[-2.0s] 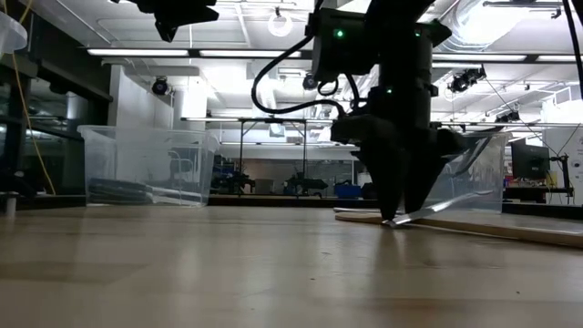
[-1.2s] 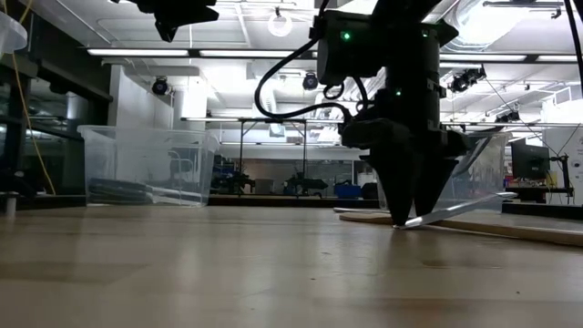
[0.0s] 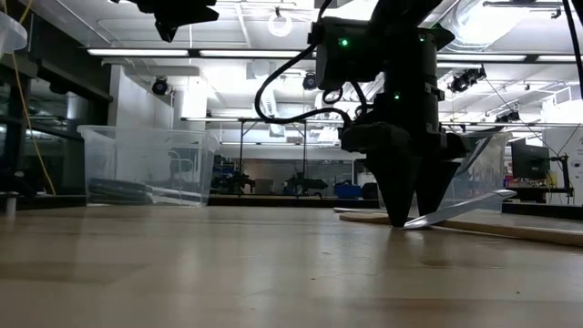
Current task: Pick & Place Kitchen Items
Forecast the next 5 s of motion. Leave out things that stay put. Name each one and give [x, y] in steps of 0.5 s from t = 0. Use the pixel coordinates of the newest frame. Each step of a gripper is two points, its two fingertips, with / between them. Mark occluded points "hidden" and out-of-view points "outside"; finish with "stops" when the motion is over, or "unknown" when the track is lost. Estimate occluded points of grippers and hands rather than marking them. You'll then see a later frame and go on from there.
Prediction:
wooden spatula: [470, 228] [470, 228] [470, 228] [469, 228] [466, 227] [460, 227] [454, 215] [443, 183] [429, 139] [403, 86] [370, 29]
metal table knife: [459, 209] [459, 209] [459, 209] [459, 207] [458, 202] [465, 201] [455, 190] [430, 157] [416, 111] hidden hidden
robot's right gripper: [406, 229]/[432, 223] [408, 230]/[434, 224] [409, 230]/[433, 225] [408, 229]/[428, 225] [404, 229]/[421, 225] [405, 228]/[414, 226] [404, 221]/[410, 220] [377, 180]/[384, 181] [368, 134]/[374, 138] [344, 54]/[348, 61] outside

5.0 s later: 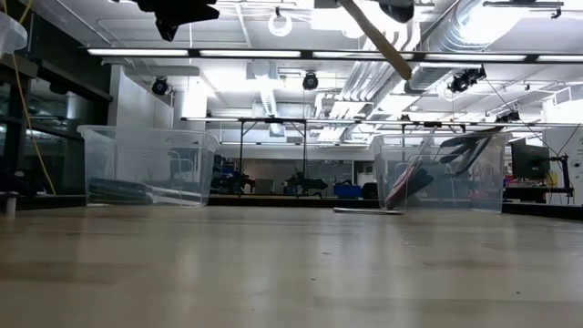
wooden spatula: [371, 30] [357, 14] hidden hidden hidden [277, 2] [276, 3] stops
robot's left gripper: [219, 12]/outside outside outside outside outside outside outside outside stops

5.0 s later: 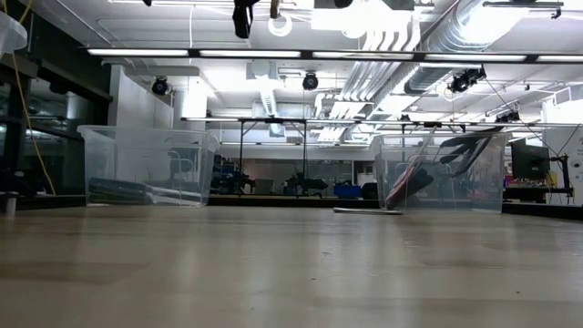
wooden spatula: [274, 7] [266, 18] [255, 15] [244, 9] [233, 2] [228, 1] hidden hidden [213, 3] hidden hidden
metal table knife: hidden [298, 66] [308, 106] [321, 156] [334, 207] [336, 217] stops
robot's left gripper: outside [295, 3]/outside [265, 17]/[267, 7] [220, 23]/[223, 11] [182, 3]/outside outside outside outside outside outside outside
robot's right gripper: outside outside [313, 21]/[317, 33] [318, 27]/[321, 39] [340, 34]/[342, 45] outside/[391, 4] outside outside/[446, 4] [446, 35]/[441, 50] [454, 35]/[447, 50] [464, 43]/[455, 59]

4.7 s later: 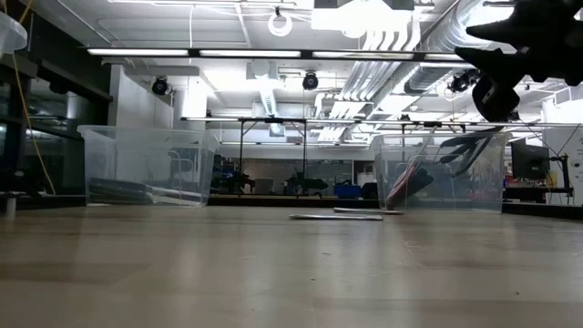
wooden spatula: hidden [232, 3] [181, 5] hidden hidden hidden hidden hidden hidden hidden hidden
robot's right gripper: [463, 35]/[454, 51] [464, 45]/[455, 60] [464, 50]/[455, 65] [464, 58]/[455, 73] stops

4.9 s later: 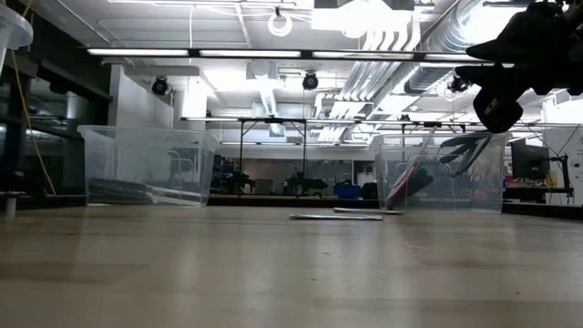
robot's left gripper: outside outside [230, 26]/[231, 12] [173, 55]/[170, 42] [148, 43]/[139, 29] [150, 38]/[139, 26] [155, 65]/[148, 56] [152, 88]/[142, 83] [144, 81]/[130, 69] stops

